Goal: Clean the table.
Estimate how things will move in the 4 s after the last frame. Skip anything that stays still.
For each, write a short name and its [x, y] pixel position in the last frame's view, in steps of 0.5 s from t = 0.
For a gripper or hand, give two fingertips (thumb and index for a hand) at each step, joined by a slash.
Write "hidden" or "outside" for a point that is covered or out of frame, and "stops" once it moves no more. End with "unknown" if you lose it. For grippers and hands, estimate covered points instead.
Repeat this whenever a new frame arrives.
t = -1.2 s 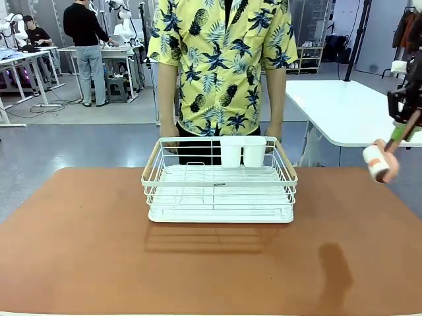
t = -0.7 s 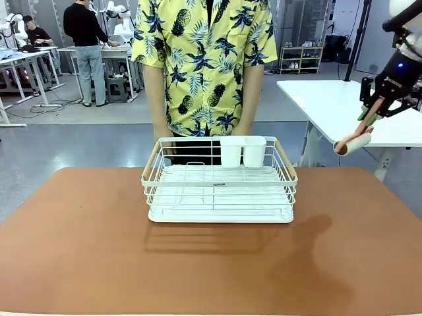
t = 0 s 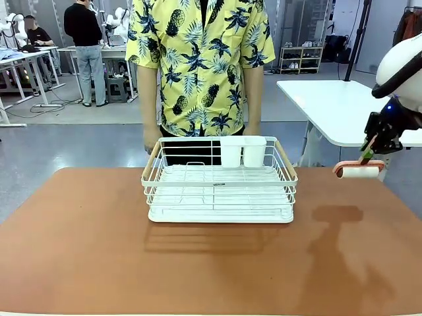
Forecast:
pink lint roller: [360, 167] [353, 174] [346, 179] [345, 184] [346, 189] [346, 193] stops
hand on the left: [160, 152]/[155, 157] [171, 151]/[167, 157] [174, 151]/[169, 156] [177, 151]/[173, 156] [180, 151]/[176, 156] [180, 151]/[176, 157] [178, 151]/[174, 157] [176, 151]/[172, 157] [173, 151]/[169, 157]
robot's right gripper: [367, 156]/[365, 151] [360, 166]/[357, 161] [351, 170]/[349, 163] [357, 179]/[350, 159] [376, 183]/[364, 160] [382, 175]/[367, 152] stops

